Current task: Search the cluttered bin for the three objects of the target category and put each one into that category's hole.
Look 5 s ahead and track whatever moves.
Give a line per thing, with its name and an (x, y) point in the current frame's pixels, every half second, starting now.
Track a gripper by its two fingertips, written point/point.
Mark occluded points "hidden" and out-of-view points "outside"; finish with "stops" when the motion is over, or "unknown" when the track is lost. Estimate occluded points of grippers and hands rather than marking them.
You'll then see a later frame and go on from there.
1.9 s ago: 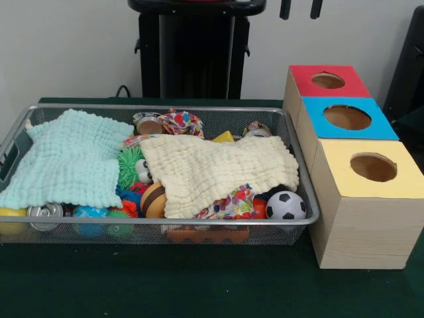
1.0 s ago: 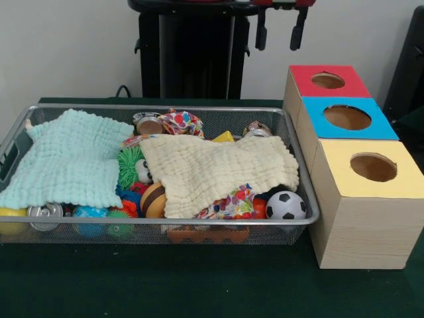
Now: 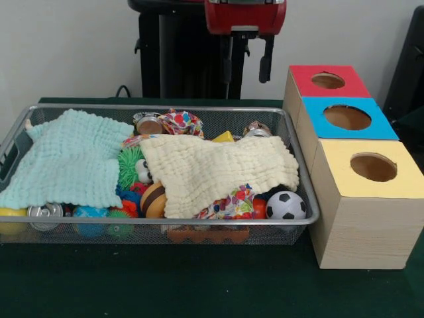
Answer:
gripper: (254, 81)/(226, 81) (232, 101)/(202, 101) (202, 140)/(171, 141) (188, 169)/(157, 171) (204, 186)/(174, 189) (215, 197)/(187, 201) (206, 203)/(178, 206) (197, 208)/(169, 213) (199, 212)/(173, 217) (196, 213)/(170, 218) (198, 215)/(172, 221)

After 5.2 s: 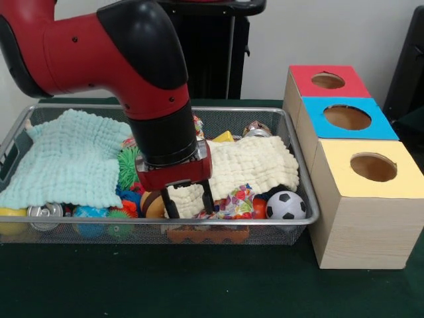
gripper: (203, 215)/(177, 221) (208, 217)/(183, 224) (210, 221)/(185, 228) (207, 214)/(182, 222) (204, 189)/(179, 197) (217, 155)/(193, 162) (219, 148)/(196, 153) (216, 147)/(193, 152) (218, 150)/(196, 155) (229, 167)/(207, 171) (229, 173)/(207, 177)

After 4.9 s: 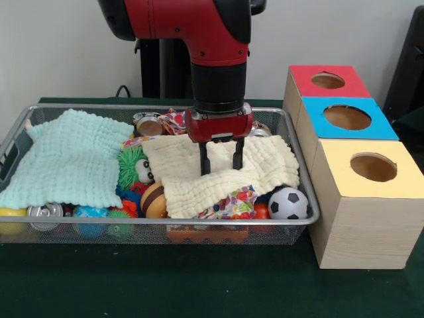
gripper: (230, 173)/(207, 177) (228, 174)/(205, 177) (223, 174)/(210, 176) (208, 173)/(208, 173) (215, 169)/(193, 171) (216, 165)/(193, 167) (216, 160)/(202, 161) (209, 161)/(209, 161) (211, 161)/(208, 161) (221, 160)/(198, 162) (220, 161)/(197, 163)

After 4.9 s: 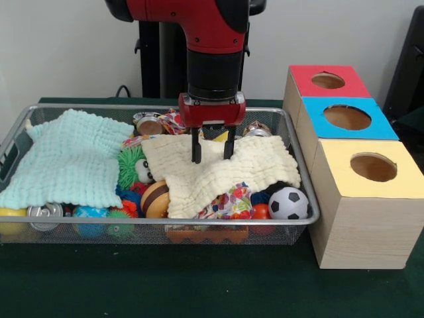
cream knitted cloth: (215, 169) (215, 167) (215, 166) (215, 167) (215, 167) (215, 167) (214, 166) (209, 162) (203, 156) (197, 151) (188, 143)
gripper: (220, 160)/(197, 162) (218, 163)/(196, 165) (217, 165)/(195, 167) (202, 169)/(202, 169) (202, 169)/(202, 169) (202, 169)/(202, 169) (199, 166)/(199, 166) (187, 145)/(187, 145) (181, 128)/(181, 128) (174, 123)/(174, 123) (166, 113)/(166, 113)

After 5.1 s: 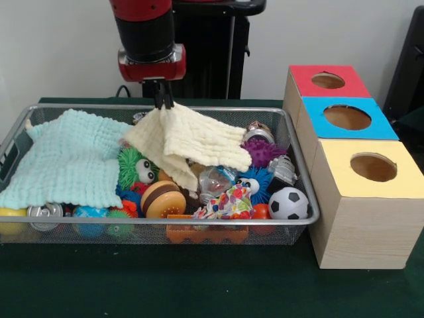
cream knitted cloth: (185, 140) (160, 139) (132, 146) (113, 149) (112, 150) (113, 153) stops
gripper: (160, 108)/(160, 108) (128, 105)/(128, 105) (93, 110)/(93, 110) (74, 115)/(74, 115) (75, 117)/(75, 117) (92, 118)/(75, 120) (99, 116)/(73, 118) (106, 107)/(79, 110) (159, 104)/(133, 108) (227, 110)/(204, 116) (278, 130)/(256, 136)

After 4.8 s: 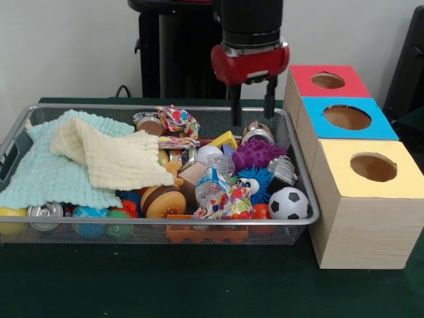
silver robot toy: (282, 174) (282, 174) (281, 176) (275, 178) (271, 180) (276, 177) (279, 175) stops
gripper: (261, 119)/(239, 125) (287, 149)/(267, 156) (286, 172)/(266, 180) (277, 191)/(255, 199) (281, 188)/(259, 196) (283, 179)/(261, 187) (281, 150)/(258, 158) (273, 137)/(249, 144) (261, 140)/(237, 146) (237, 149)/(213, 155) (212, 161)/(186, 166)

